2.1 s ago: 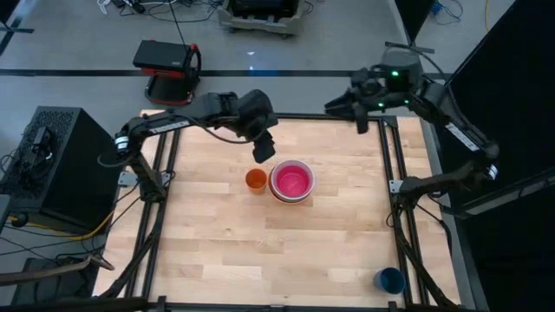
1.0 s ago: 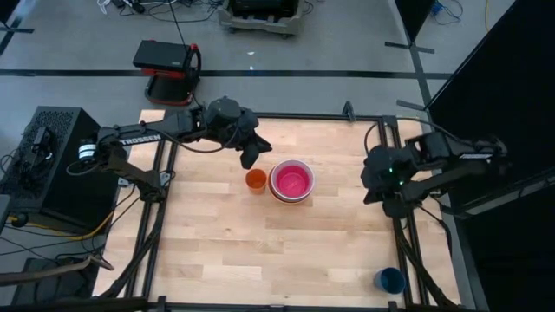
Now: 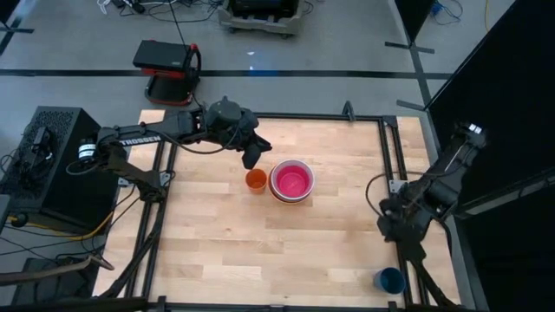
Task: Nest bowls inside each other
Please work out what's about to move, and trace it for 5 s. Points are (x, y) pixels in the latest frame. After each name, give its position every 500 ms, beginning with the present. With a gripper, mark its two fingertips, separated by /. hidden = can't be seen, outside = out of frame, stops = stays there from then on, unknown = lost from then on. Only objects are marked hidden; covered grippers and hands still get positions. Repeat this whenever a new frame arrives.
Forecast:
blue cup: (389, 281) (389, 281) (389, 281) (389, 281) (385, 269) (378, 250) (363, 227) (342, 199) (331, 188) (328, 183) (326, 185)
robot's right gripper: (388, 243)/(388, 243) (393, 258)/(392, 258) (394, 269)/(390, 262) (392, 276)/(386, 264) (388, 276)/(385, 269) (378, 249)/(378, 249) (360, 214)/(360, 214) (342, 193)/(342, 193) (332, 176)/(332, 176) (330, 174)/(330, 174) (327, 175)/(327, 175)

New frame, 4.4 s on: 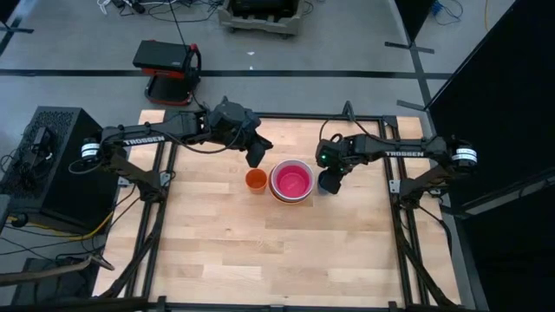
robot's left gripper: (272, 143)/(273, 145) (272, 142)/(273, 143) (271, 140)/(272, 141) (271, 140)/(272, 141) (271, 140)/(272, 141) (272, 139)/(273, 141) (272, 134)/(272, 134) (250, 134)/(250, 134) (219, 135)/(219, 135) (206, 139)/(206, 139) (199, 137)/(199, 137)
robot's right gripper: (330, 174)/(330, 174) (328, 175)/(328, 175) (327, 176)/(327, 176) (327, 179)/(328, 178) (326, 179)/(328, 174) (324, 170)/(327, 164) (317, 142)/(317, 142) (330, 132)/(330, 132) (329, 130)/(329, 130) (324, 144)/(324, 144) (332, 146)/(332, 146)

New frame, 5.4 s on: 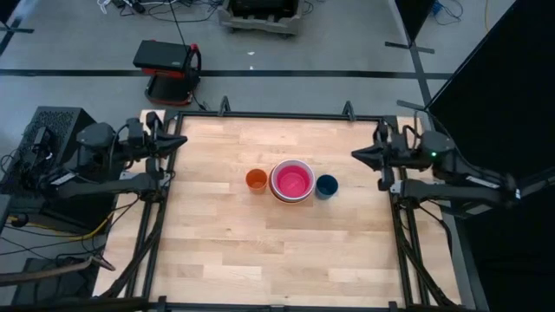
robot's left gripper: (189, 139)/(189, 139) (189, 142)/(189, 142) (198, 147)/(198, 147) (210, 153)/(210, 153) (216, 160)/(216, 160) (220, 165)/(220, 165) stops
robot's right gripper: (352, 154)/(352, 154) (359, 158)/(359, 158) (350, 163)/(350, 163) (345, 167)/(345, 167) (341, 172)/(341, 172) (341, 174)/(341, 174) (341, 177)/(341, 177) (340, 182)/(340, 182) stops

